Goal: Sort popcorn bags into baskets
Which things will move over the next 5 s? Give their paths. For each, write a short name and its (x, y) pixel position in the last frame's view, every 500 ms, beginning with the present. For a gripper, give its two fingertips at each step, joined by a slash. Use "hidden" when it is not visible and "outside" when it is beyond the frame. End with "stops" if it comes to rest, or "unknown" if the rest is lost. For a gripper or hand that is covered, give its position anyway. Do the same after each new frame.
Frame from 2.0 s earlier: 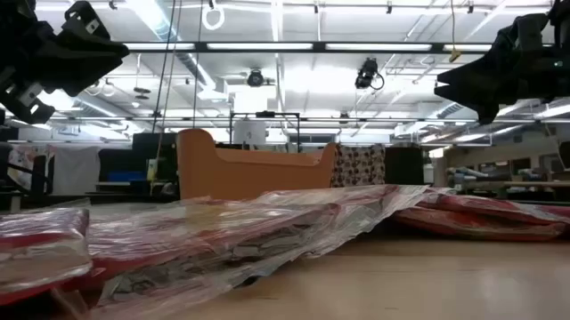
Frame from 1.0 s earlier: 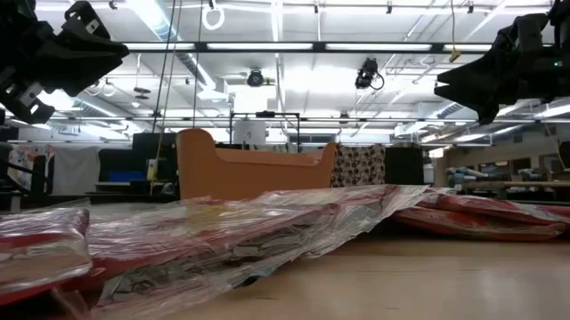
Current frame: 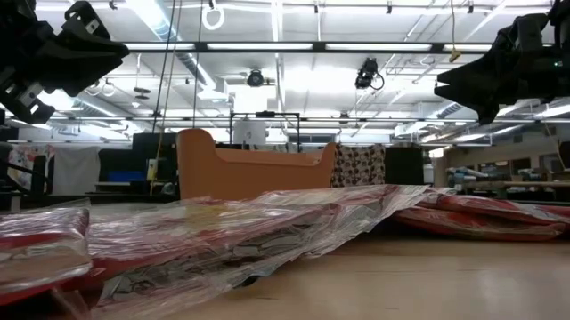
red popcorn bag: (20, 251) (20, 251) (20, 251) (20, 251) (20, 251) (20, 251) (20, 251) (28, 249) (36, 247) (53, 237) (123, 173)
robot's left gripper: (130, 52)/(124, 60) (130, 47)/(124, 54) (131, 56)/(122, 46) (139, 61)/(132, 51) (112, 60)/(81, 33) (32, 101)/outside (2, 131)/outside outside outside outside outside
robot's right gripper: (437, 80)/(434, 92) (437, 80)/(434, 92) (437, 80)/(434, 92) (437, 80)/(434, 92) (437, 79)/(434, 90) (445, 40)/(437, 58) (436, 61)/(429, 79) (423, 38)/(414, 55) (414, 33)/(404, 50) (416, 28)/(405, 45) (413, 14)/(403, 32)

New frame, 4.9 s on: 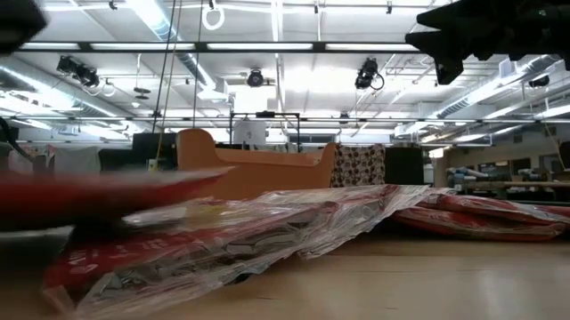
red popcorn bag: (94, 198) (240, 73) (263, 105) (264, 158) hidden hidden hidden hidden hidden hidden hidden
red popcorn bag: (207, 244) (207, 244) (207, 244) (207, 244) (207, 244) (207, 244) (207, 244) (206, 244) (198, 245) (170, 249) (163, 249)
robot's left gripper: outside (203, 41)/(203, 41) (263, 81)/(263, 81) (235, 141)/(236, 141) (269, 115)/(269, 113) (241, 144)/(224, 138) (263, 175)/(250, 166) (252, 210)/(228, 203) (237, 220)/(206, 214) (199, 240)/(196, 240) (172, 179)/(166, 177)
robot's right gripper: (416, 19)/(405, 36) (401, 28)/(395, 43) (431, 7)/(415, 27) (433, 13)/(417, 30) (433, 17)/(417, 29) (424, 28)/(411, 37) (423, 31)/(410, 41) (422, 36)/(409, 44) (424, 32)/(411, 41) (426, 34)/(413, 43) (426, 39)/(413, 48)

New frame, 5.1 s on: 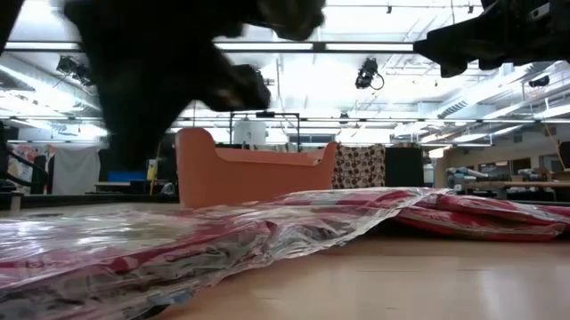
red popcorn bag: (162, 249) (212, 227) (254, 216) (247, 217) (248, 215) (258, 200) (268, 170) (278, 139) hidden hidden hidden
red popcorn bag: (475, 222) (475, 222) (459, 220) stops
robot's left gripper: (126, 179)/(114, 175) (144, 250)/(141, 250) (227, 195)/(226, 196) (180, 186)/(150, 210) (177, 208)/(156, 228) (184, 209)/(183, 210) (260, 71)/(260, 70) (268, 115)/(268, 115) (233, 146)/(237, 149) (280, 135)/(278, 144) (284, 179)/(277, 199)

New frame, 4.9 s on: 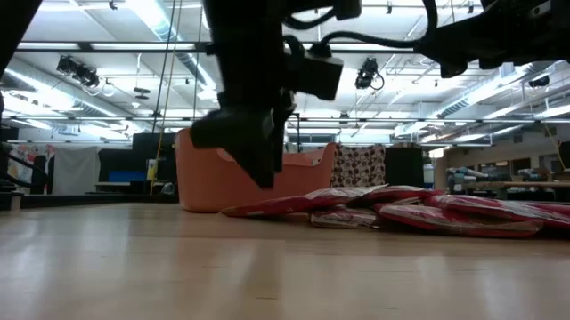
red popcorn bag: (303, 202) (303, 202) (298, 172) (277, 117) (253, 164) hidden hidden hidden hidden hidden hidden
red popcorn bag: (390, 197) (390, 197) (390, 197) (390, 197) (390, 197) (390, 197) (390, 197) (390, 197) (388, 199) (372, 183) (328, 134)
robot's left gripper: (278, 171)/(270, 190) (282, 203)/(272, 225) (284, 164)/(283, 165) (271, 110)/(272, 111) (243, 145)/(248, 151) (330, 136)/(329, 147) (369, 157)/(368, 177) (367, 178)/(364, 203) (369, 196)/(367, 218) (375, 173)/(375, 174) (309, 87)/(309, 86)
robot's right gripper: (426, 36)/(413, 45) (427, 38)/(413, 47) (426, 38)/(413, 47) (426, 39)/(413, 48) (427, 41)/(413, 50) (427, 40)/(413, 49) (427, 40)/(413, 49) (450, 18)/(435, 28) (461, 18)/(446, 28) (461, 24)/(446, 33) (461, 24)/(446, 33)

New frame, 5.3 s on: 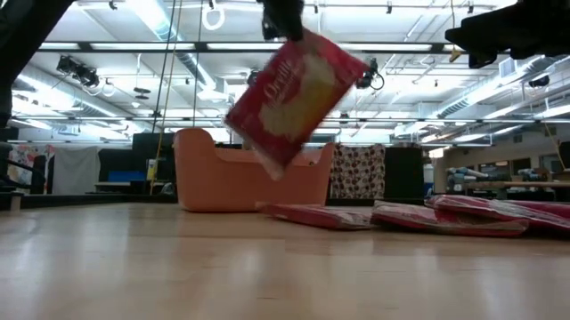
red popcorn bag: (296, 100) (261, 95) (232, 142) (233, 154) hidden hidden hidden hidden hidden hidden hidden
red popcorn bag: (320, 216) (320, 216) (320, 216) (320, 216) (320, 216) (321, 216) (323, 215) (322, 191) (302, 106) (263, 140) hidden
robot's left gripper: (298, 43)/(299, 42) (266, 52)/(266, 51) (230, 117)/(230, 116) (261, 122)/(260, 124) (295, 124)/(286, 129) (311, 147)/(300, 164) (305, 195)/(283, 218) (290, 205)/(289, 206) (284, 75)/(284, 76) (239, 137)/(240, 138) (259, 129)/(264, 137)

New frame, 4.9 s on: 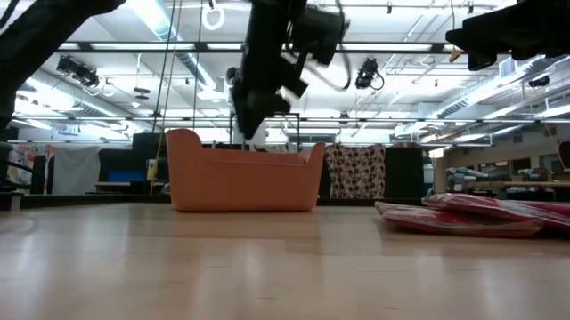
red popcorn bag: (458, 220) (458, 220) (458, 220) (458, 220) (458, 220) (312, 215) (281, 214) (279, 213) stops
red popcorn bag: (496, 209) (496, 209) (496, 209) (496, 209) (496, 209) (354, 212) (323, 212) (321, 212) (319, 212) (322, 213) (325, 213)
robot's left gripper: (242, 132)/(247, 140) (324, 140)/(327, 150) (388, 136)/(397, 144) (505, 139)/(536, 133) (522, 198)/(553, 203) (380, 202)/(389, 213) (303, 155)/(315, 162) (281, 165)/(286, 171) (262, 179)/(267, 175) (266, 204)/(278, 195) (282, 191)/(294, 181)
robot's right gripper: (462, 28)/(446, 38) (462, 28)/(446, 38) (461, 30)/(445, 39) (459, 30)/(443, 40) (458, 30)/(443, 39) (459, 31)/(443, 40) (458, 32)/(443, 42) (457, 38)/(441, 47) (457, 46)/(441, 55) (456, 40)/(440, 48) (456, 40)/(440, 49)

